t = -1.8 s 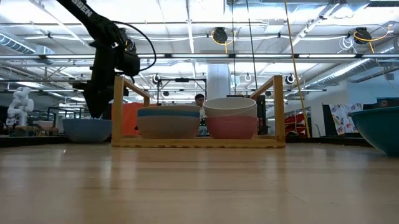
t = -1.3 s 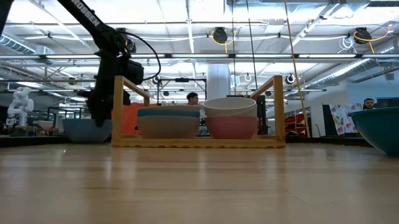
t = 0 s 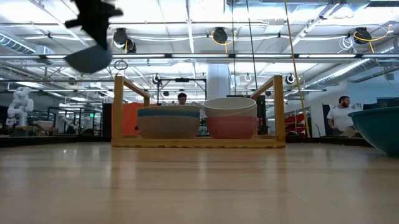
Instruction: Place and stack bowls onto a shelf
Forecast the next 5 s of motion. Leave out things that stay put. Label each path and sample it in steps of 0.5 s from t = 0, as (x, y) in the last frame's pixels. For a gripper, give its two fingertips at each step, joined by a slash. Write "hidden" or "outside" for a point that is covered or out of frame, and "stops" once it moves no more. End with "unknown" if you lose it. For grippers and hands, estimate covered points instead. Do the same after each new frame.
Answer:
light blue bowl: (89, 59) (142, 28) (189, 39) (218, 59) (225, 82) (226, 101) (226, 103) (227, 105) stops
left gripper: (104, 49)/(106, 50) (152, 16)/(153, 17) (195, 28)/(197, 28) (224, 47)/(227, 48) (232, 70)/(234, 72) (233, 95)/(234, 96) (234, 81)/(238, 82) (236, 67)/(241, 68) (238, 57)/(244, 57) outside outside
right gripper: outside outside outside outside outside outside outside outside outside (328, 19)/(334, 14) (355, 73)/(371, 67)

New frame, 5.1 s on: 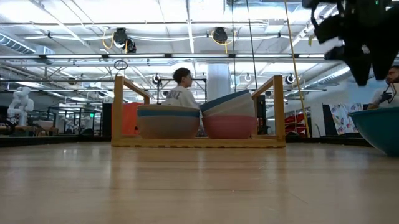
teal bowl: (396, 131) (396, 131) (396, 131) (391, 131) (322, 78) (232, 26) (189, 43) (177, 74) (177, 93) (170, 110) (168, 116)
right gripper: (362, 86)/(380, 80) (355, 114)/(373, 113) (354, 124)/(374, 124) (359, 124)/(364, 124) (300, 63)/(304, 63) (234, 17)/(237, 19) (194, 39)/(197, 40) (182, 67)/(184, 68) (178, 79)/(180, 80) (171, 74)/(173, 76) (194, 65)/(197, 68)

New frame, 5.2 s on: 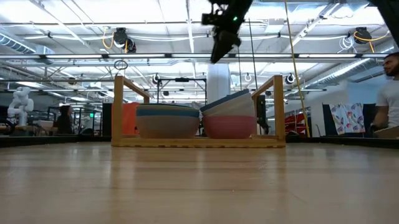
left gripper: outside (206, 23)/(210, 22) (226, 39)/(230, 37) (240, 63)/(245, 61) (242, 78)/(248, 77) (245, 88)/(250, 86) (248, 97)/(253, 96) (247, 96)/(251, 93) (232, 39)/(238, 37) outside outside
right gripper: (211, 61)/(214, 63) (241, 28)/(243, 30) (260, 13)/(262, 15) (266, 12)/(267, 14) (266, 12)/(267, 14) (266, 12)/(267, 14) (266, 12)/(267, 14) (266, 12)/(267, 14) (268, 8)/(270, 10) outside outside

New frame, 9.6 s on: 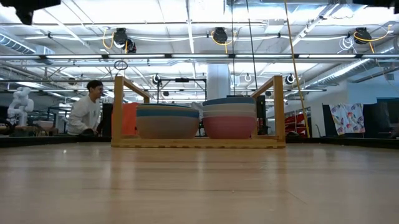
left gripper: (59, 0)/(61, 2) (75, 18)/(77, 21) (91, 35)/(93, 40) (99, 50)/(100, 55) (101, 63)/(102, 68) stops
right gripper: outside outside (309, 42)/(311, 47) (306, 51)/(308, 56) (301, 65)/(303, 71) (299, 68)/(301, 74) stops

